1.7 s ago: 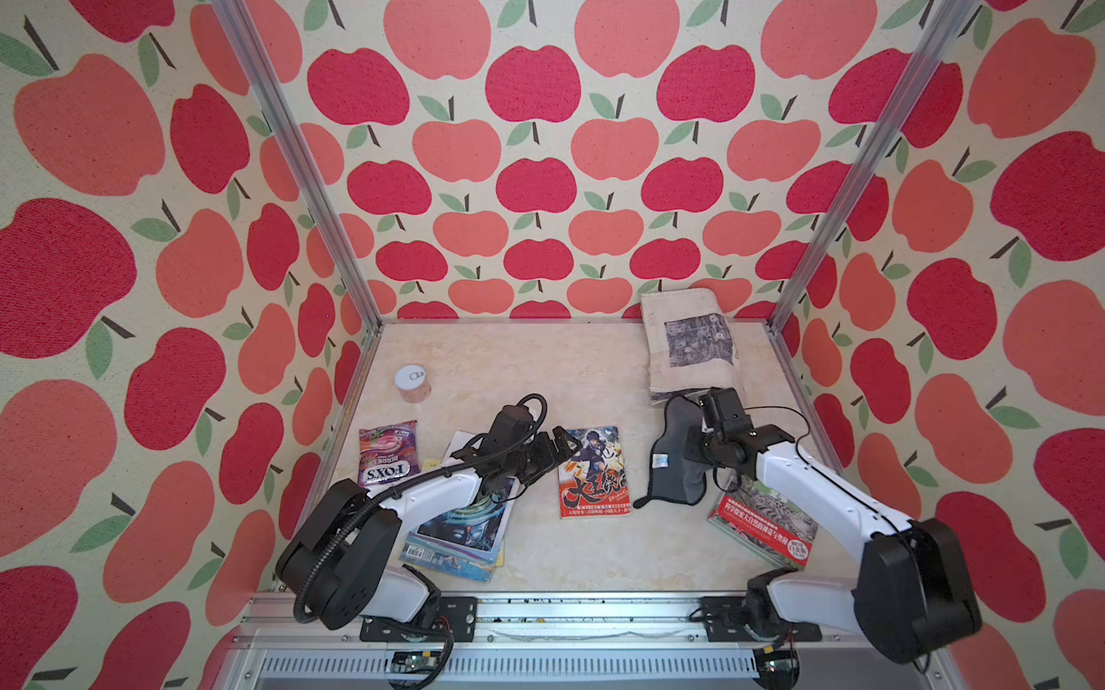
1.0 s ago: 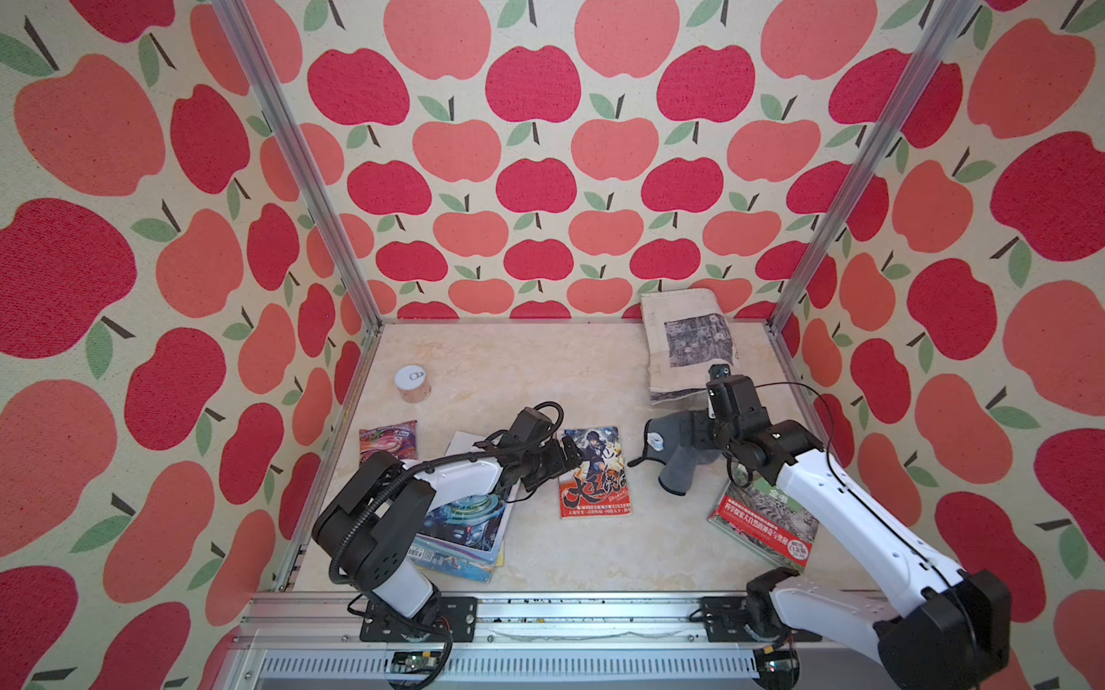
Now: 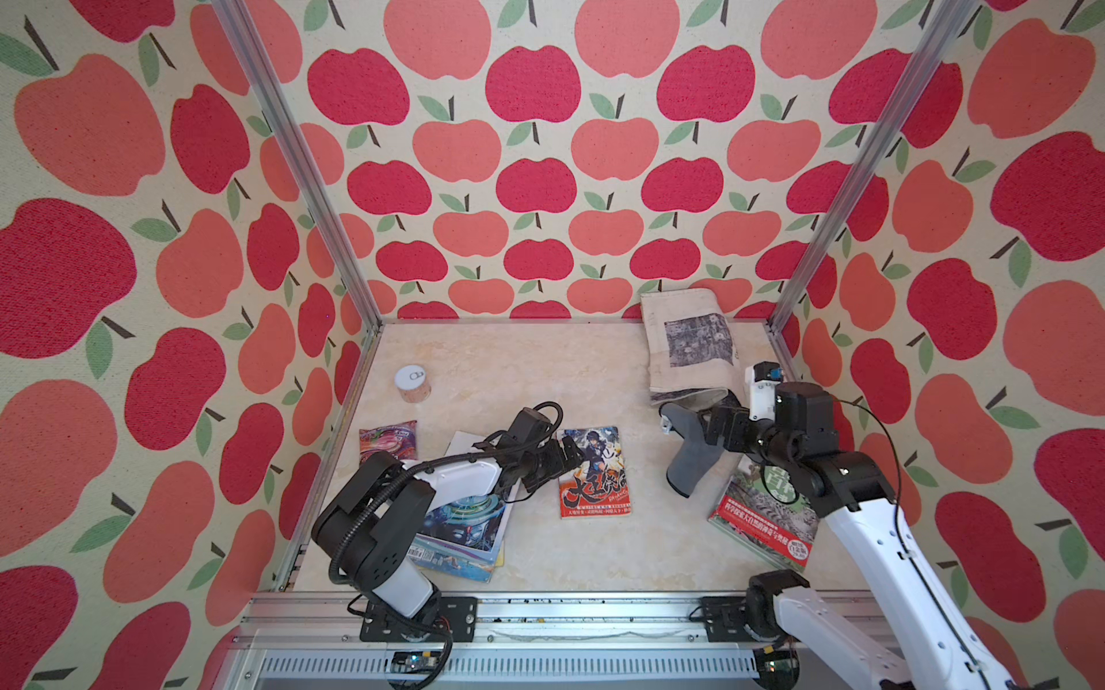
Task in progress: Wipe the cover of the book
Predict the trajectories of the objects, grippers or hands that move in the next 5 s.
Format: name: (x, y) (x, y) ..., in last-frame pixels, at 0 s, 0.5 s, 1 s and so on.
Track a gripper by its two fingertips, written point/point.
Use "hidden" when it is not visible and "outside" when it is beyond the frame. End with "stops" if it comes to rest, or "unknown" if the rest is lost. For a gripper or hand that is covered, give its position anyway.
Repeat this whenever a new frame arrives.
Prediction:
grey cloth: (696, 438) (683, 453) (673, 464) stops
red comic book: (592, 471) (592, 471) (592, 471) (595, 467) (594, 458) (590, 456) (593, 447) (590, 433) (554, 434) (522, 445) (508, 490)
robot's left gripper: (552, 475)/(585, 457) (550, 476)/(582, 456) (552, 477)/(581, 455) (558, 479)/(584, 454) (575, 478)/(596, 454) (572, 465)/(576, 462) (570, 460)/(574, 457) (577, 445)/(580, 443) (556, 423)/(558, 421) (498, 473)/(501, 468) (494, 496)/(497, 491)
robot's right gripper: (699, 413)/(744, 418) (669, 391)/(690, 405) (632, 439)/(641, 458) (610, 479)/(625, 489) (600, 472)/(611, 479) (599, 470)/(611, 479) (612, 447)/(621, 460) (606, 430)/(610, 447) (595, 403)/(590, 418) stops

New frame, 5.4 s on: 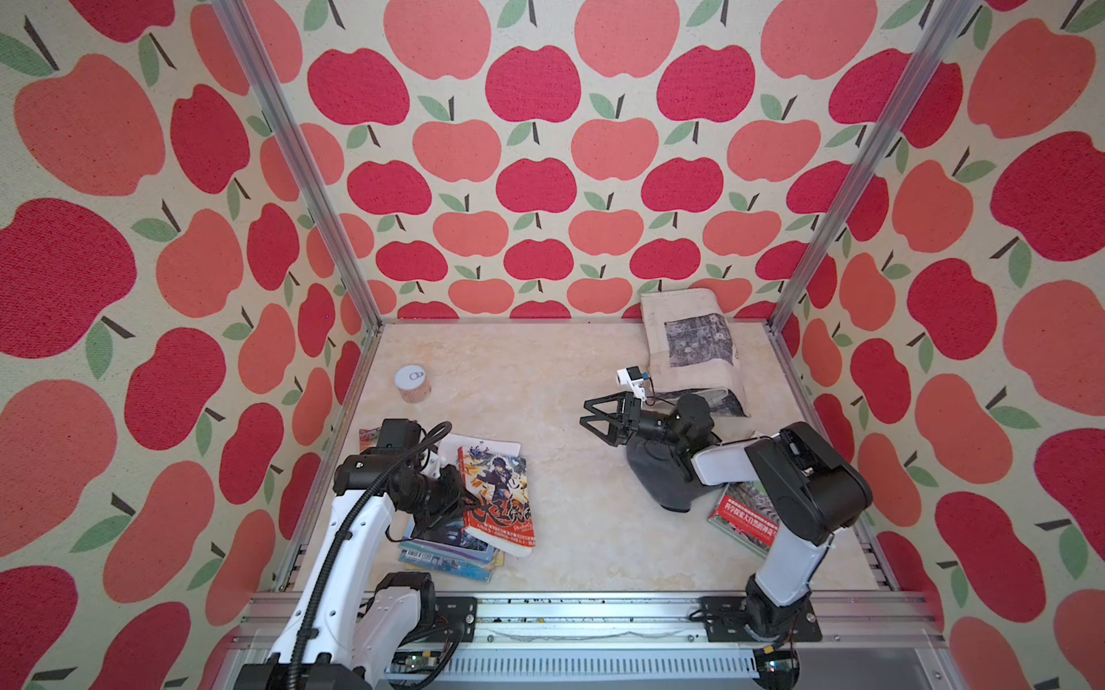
grey cloth: (679, 466) (679, 466) (679, 466) (679, 466) (679, 466) (679, 466) (679, 466) (678, 464) (622, 439) (566, 414) (570, 427)
red comic book: (495, 497) (467, 511) stops
green book with red band: (773, 497) (773, 497) (773, 497) (773, 497) (773, 497) (773, 497) (773, 497) (769, 498) (721, 486) (673, 473) (652, 471)
robot's left gripper: (473, 508)/(478, 504) (429, 521)/(470, 492) (422, 510)/(460, 475) (412, 503)/(434, 461) (433, 473)/(458, 437) (486, 417)/(522, 397) (588, 421)/(626, 421) (639, 437)/(674, 455) (651, 454)/(653, 455) (567, 402)/(568, 403) (561, 422)/(562, 422)
robot's right gripper: (585, 405)/(581, 421) (585, 406)/(580, 423) (582, 412)/(581, 428) (593, 425)/(606, 427) (663, 439)/(694, 452) (755, 461)/(796, 493) (781, 466)/(814, 505) (795, 478)/(821, 521) (771, 461)/(799, 498) (683, 451)/(719, 470) (643, 437)/(675, 437)

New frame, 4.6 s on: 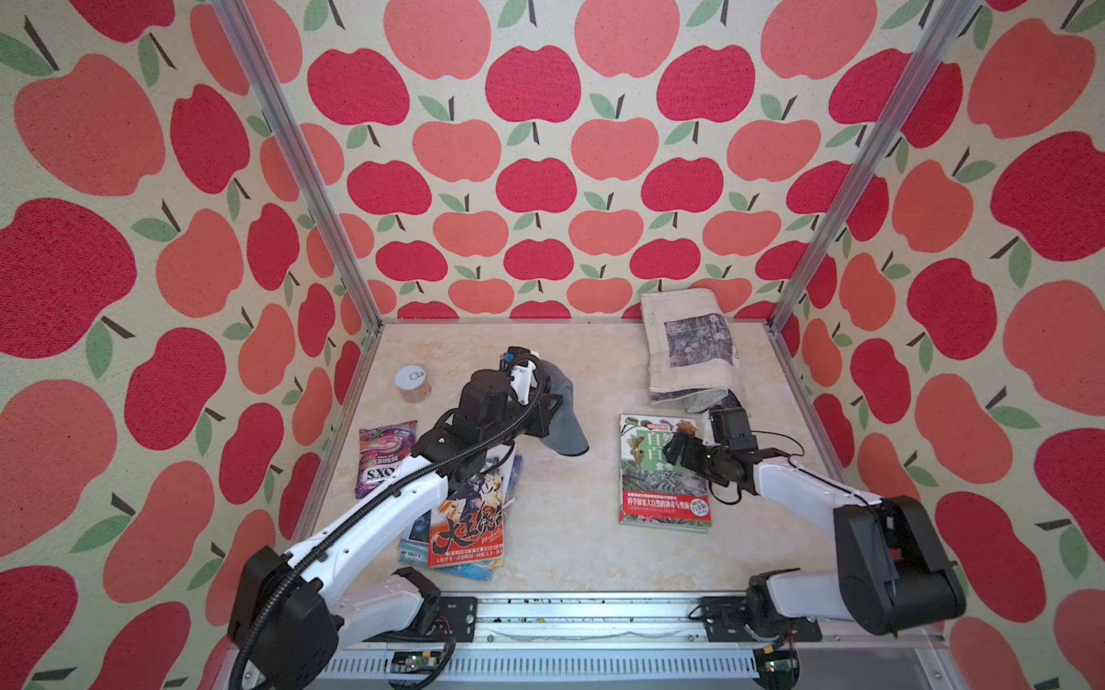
grey cloth: (554, 409) (574, 431) (593, 454) (609, 466) (618, 460) (621, 455) (611, 471) (612, 489) (605, 443) (628, 474) (630, 450)
green book with red band: (663, 471) (649, 472) (636, 472) (627, 473) stops
robot's left gripper: (560, 399)/(562, 400) (566, 425)/(567, 425) (598, 441)/(599, 441) (609, 438)/(609, 438) (561, 419)/(578, 428) (524, 430)/(548, 427) (518, 436)/(542, 430) (529, 435)/(553, 428) (526, 432)/(550, 428) (530, 436)/(556, 429) (537, 427)/(562, 423)
robot's right gripper: (663, 450)/(698, 465) (647, 434)/(678, 425) (616, 470)/(639, 433) (586, 467)/(608, 433) (610, 433)/(613, 430) (599, 433)/(602, 433) (597, 464)/(599, 464) (595, 473)/(598, 473) (584, 425)/(586, 425) (610, 465)/(612, 465) (630, 423)/(633, 424)

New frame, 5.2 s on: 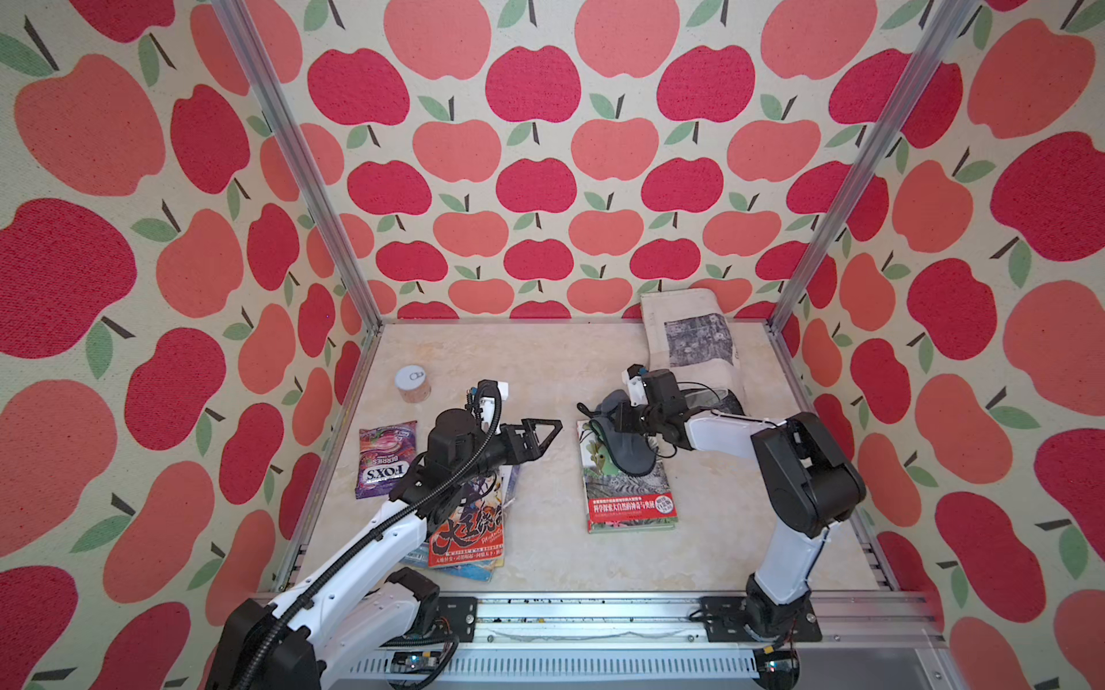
grey cloth: (623, 433) (628, 438) (627, 448) (640, 462) (618, 500) (632, 483) (657, 512) (653, 532) (625, 535) (638, 532) (610, 512)
robot's left gripper: (534, 428)/(560, 424) (534, 429)/(561, 424) (543, 431)/(570, 428) (543, 433)/(570, 429) (547, 434)/(573, 430) (546, 433)/(573, 429) (551, 438)/(578, 433) (556, 429)/(583, 426) (549, 429)/(577, 425) (551, 436)/(579, 430) (543, 429)/(572, 423)
robot's right gripper: (607, 416)/(610, 416) (614, 420)/(617, 421) (610, 431)/(613, 432) (618, 447)/(621, 447) (600, 487)/(603, 487) (612, 469)/(615, 469) (653, 505)/(656, 504) (632, 506)/(636, 506) (602, 520)/(606, 519) (614, 517)/(617, 516) (596, 482)/(599, 481)

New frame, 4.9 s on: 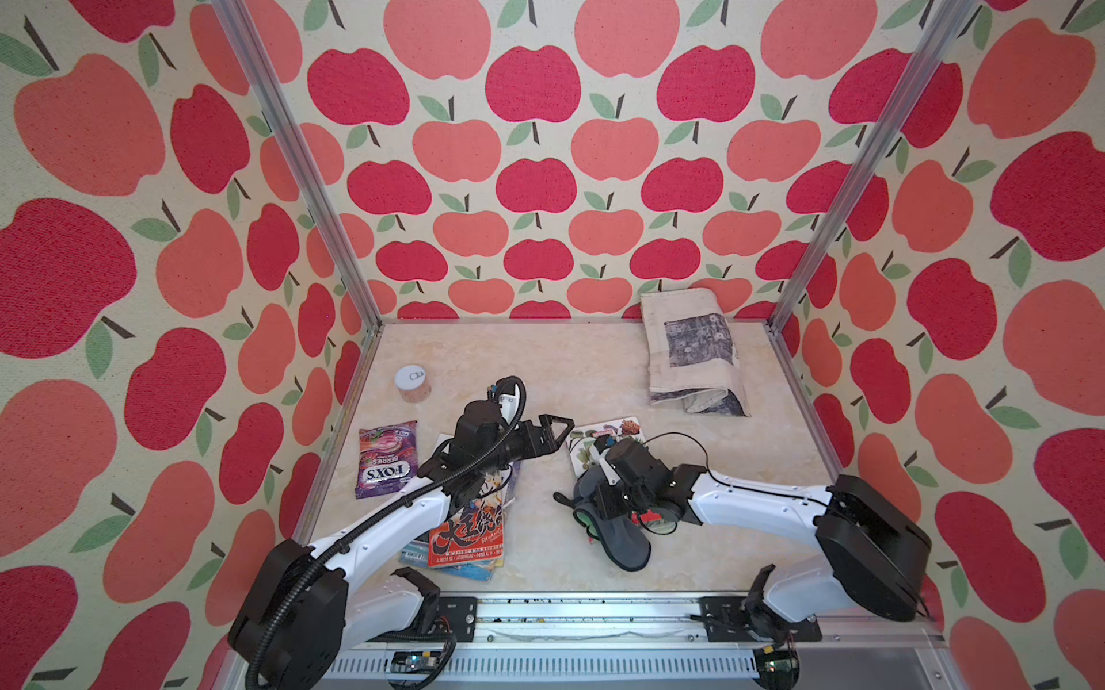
grey cloth: (611, 516) (604, 495) (605, 489) (636, 513) (650, 488) (635, 449) (654, 497) (646, 494) (630, 473) (613, 453) (645, 458)
robot's left gripper: (544, 430)/(572, 423) (543, 432)/(571, 425) (539, 435)/(568, 426) (544, 439)/(572, 428) (552, 448)/(579, 435) (558, 458)/(585, 443) (561, 464)/(588, 447) (565, 463)/(591, 445) (568, 461)/(594, 443) (552, 447)/(576, 428) (507, 433)/(533, 413)
robot's right gripper: (592, 498)/(595, 497) (570, 443)/(573, 442) (583, 484)/(585, 482) (625, 503)/(628, 502) (634, 470)/(638, 470) (619, 426)/(622, 426) (636, 481)/(639, 481) (645, 515)/(649, 515) (602, 490)/(606, 490) (599, 435)/(602, 435) (578, 460)/(581, 460)

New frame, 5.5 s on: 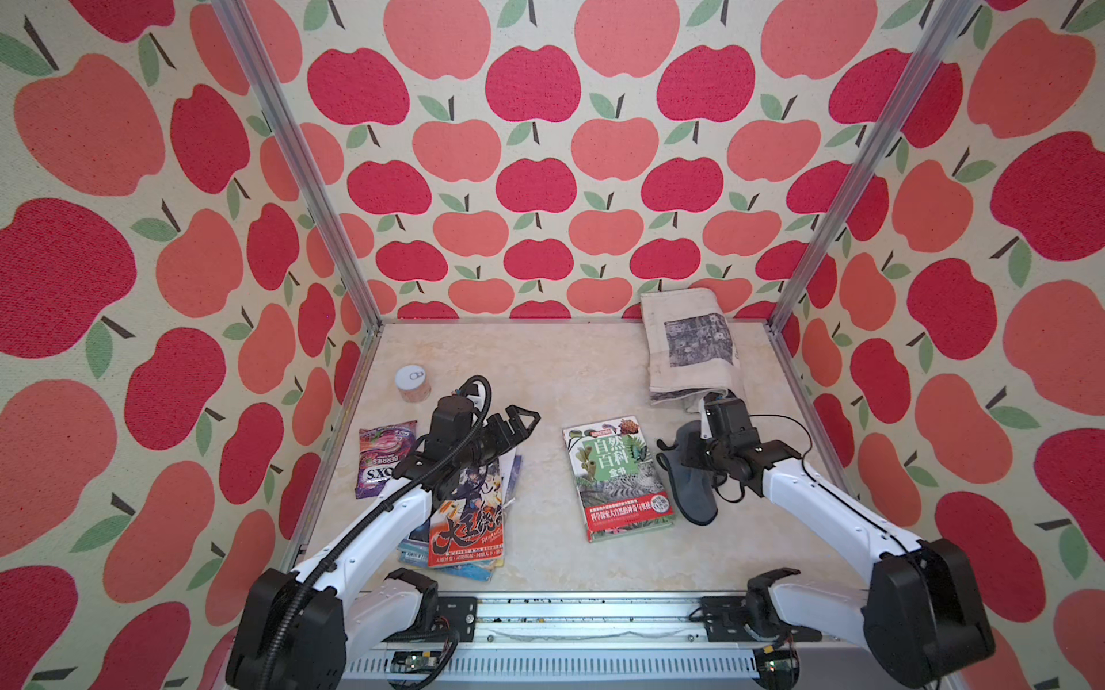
grey cloth: (691, 471) (699, 449) (704, 442) (691, 461) (712, 463) (717, 452) (702, 446) (701, 445) (716, 457) (731, 469) (734, 471)
robot's left gripper: (513, 437)/(540, 417) (549, 472)/(576, 452) (565, 475)/(591, 453) (571, 476)/(595, 453) (574, 477)/(598, 453) (577, 475)/(601, 452) (618, 453)/(655, 458) (654, 437)/(692, 439) (657, 427)/(691, 426) (691, 455)/(721, 462) (601, 464)/(637, 462)
robot's right gripper: (687, 448)/(691, 449) (702, 440)/(737, 453) (693, 426)/(740, 429) (677, 437)/(717, 437) (715, 447)/(751, 454) (704, 422)/(747, 434) (691, 430)/(723, 450) (699, 416)/(724, 441) (733, 400)/(764, 425) (722, 396)/(745, 423) (655, 440)/(686, 454)

